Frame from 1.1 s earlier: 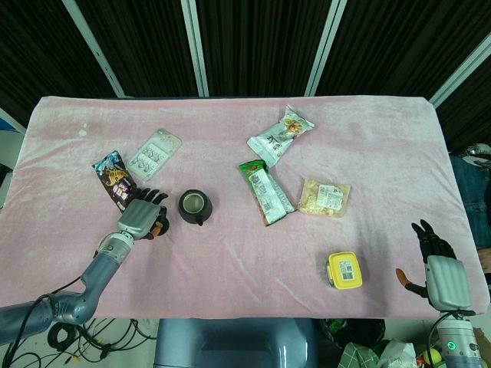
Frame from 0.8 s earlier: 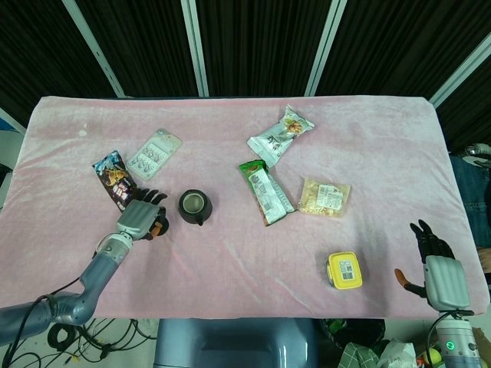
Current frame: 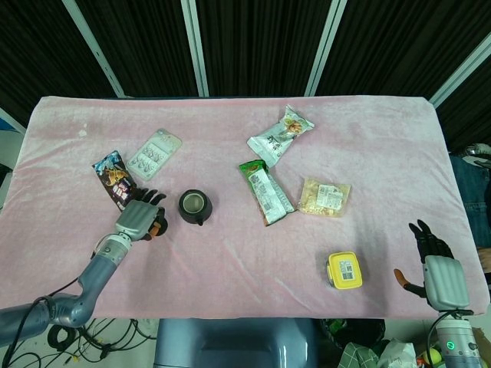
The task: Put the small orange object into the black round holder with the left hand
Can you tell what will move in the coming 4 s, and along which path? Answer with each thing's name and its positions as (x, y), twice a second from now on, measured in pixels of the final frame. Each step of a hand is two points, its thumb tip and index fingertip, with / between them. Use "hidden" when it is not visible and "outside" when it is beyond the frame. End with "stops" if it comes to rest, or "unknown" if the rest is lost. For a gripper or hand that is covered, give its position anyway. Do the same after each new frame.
black round teapot lid: (158, 225) (158, 215) (183, 193) (189, 197) (193, 201) stops
left robot hand: (158, 224)/(160, 216) (159, 214)/(160, 206) (183, 192)/(186, 184) (190, 195)/(193, 186) (192, 199)/(193, 191) (195, 199)/(196, 192) (194, 200)/(195, 192) (194, 200)/(197, 187) (195, 201)/(205, 163)

